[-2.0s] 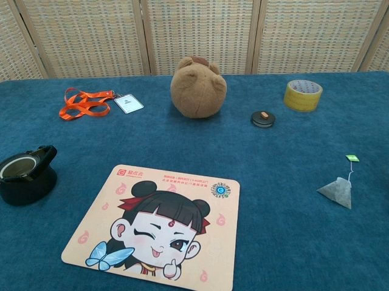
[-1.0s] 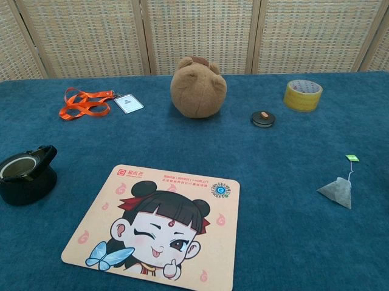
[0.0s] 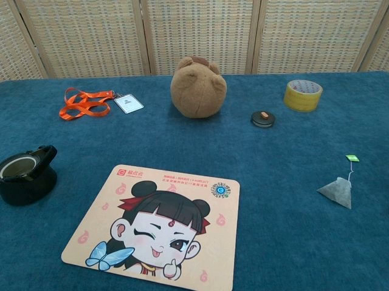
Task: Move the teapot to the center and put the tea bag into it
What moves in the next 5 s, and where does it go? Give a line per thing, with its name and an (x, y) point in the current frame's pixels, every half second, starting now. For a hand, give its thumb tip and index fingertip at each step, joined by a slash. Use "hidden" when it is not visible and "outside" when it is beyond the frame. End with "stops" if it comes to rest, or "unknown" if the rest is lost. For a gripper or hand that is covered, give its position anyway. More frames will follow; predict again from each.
black teapot: (27, 176) (27, 176) (27, 176) (27, 176) (28, 175) (41, 168) (58, 163) (65, 162) stops
left robot hand: outside (0, 181)/(18, 128) (0, 189)/(16, 137) (0, 186)/(11, 134) (0, 179)/(24, 129) (11, 163)/(38, 113) (37, 148)/(62, 102) (64, 138)/(88, 93) (48, 130)/(74, 78) (18, 147)/(50, 104) (11, 168)/(41, 131)

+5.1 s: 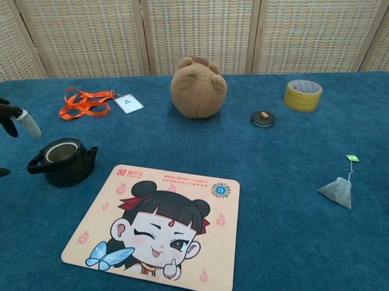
black teapot: (65, 162) (65, 162) (66, 162) (69, 163) (60, 169) (54, 175) (55, 176) (55, 176) (55, 176) (53, 180) (51, 182)
left robot hand: (10, 172)/(40, 136) (18, 191)/(46, 157) (30, 193)/(55, 160) (32, 195)/(57, 162) (12, 204)/(38, 168) (7, 202)/(34, 166) (11, 201)/(42, 167) (10, 209)/(38, 176) (6, 217)/(30, 186) (6, 218)/(18, 197) (8, 223)/(12, 207)

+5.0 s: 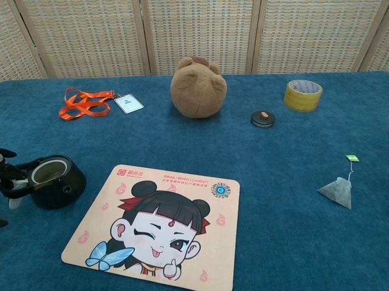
black teapot: (51, 182) (52, 183) (56, 189) (60, 190) (62, 192) (69, 185) (89, 162) (120, 132) (163, 133) (211, 141) (224, 149)
left robot hand: (8, 223)/(12, 207) (22, 210)/(10, 198) (49, 193)/(27, 181) (61, 187)/(38, 174) (63, 182)/(38, 175) (67, 159)/(41, 157) (86, 129)/(60, 126) (119, 98)/(94, 93) (167, 99)/(146, 93) (219, 107)/(202, 99) (234, 120)/(220, 114)

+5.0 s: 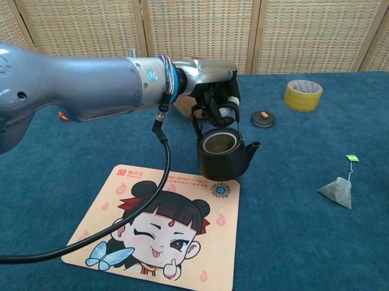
black teapot: (223, 149) (233, 151) (237, 160) (238, 164) (239, 166) stops
left robot hand: (233, 119)/(219, 113) (244, 125)/(231, 119) (250, 134)/(239, 128) (251, 139)/(241, 134) (249, 142)/(241, 137) (247, 146)/(241, 140) (242, 159)/(270, 119) (248, 142)/(274, 98) (242, 128)/(267, 82) (209, 113)/(234, 64) (116, 107)/(142, 52)

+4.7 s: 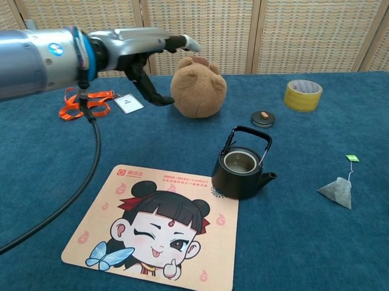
left robot hand: (174, 101)/(199, 50) (66, 113)/(93, 54) (0, 112)/(4, 44) outside outside outside outside outside outside outside outside
right robot hand: outside outside outside outside (388, 110)/(362, 62) (376, 114)/(343, 81) (353, 118)/(330, 103) (347, 129)/(330, 119) (355, 140)/(339, 131) (359, 148)/(346, 137) (357, 155)/(345, 143)

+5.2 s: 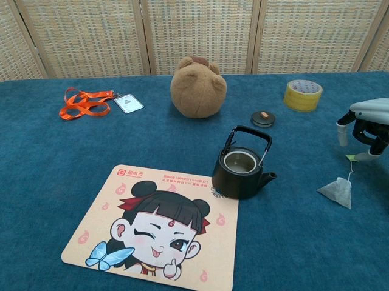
right robot hand: (355, 158)/(343, 145) (353, 159)/(343, 147) (352, 160)/(342, 149) (346, 155)/(337, 144) (343, 158)/(333, 147) (348, 159)/(339, 148) (356, 158)/(349, 148) (360, 158)/(353, 148) (362, 158)/(357, 150) (364, 156)/(360, 151) (365, 152)/(362, 151)

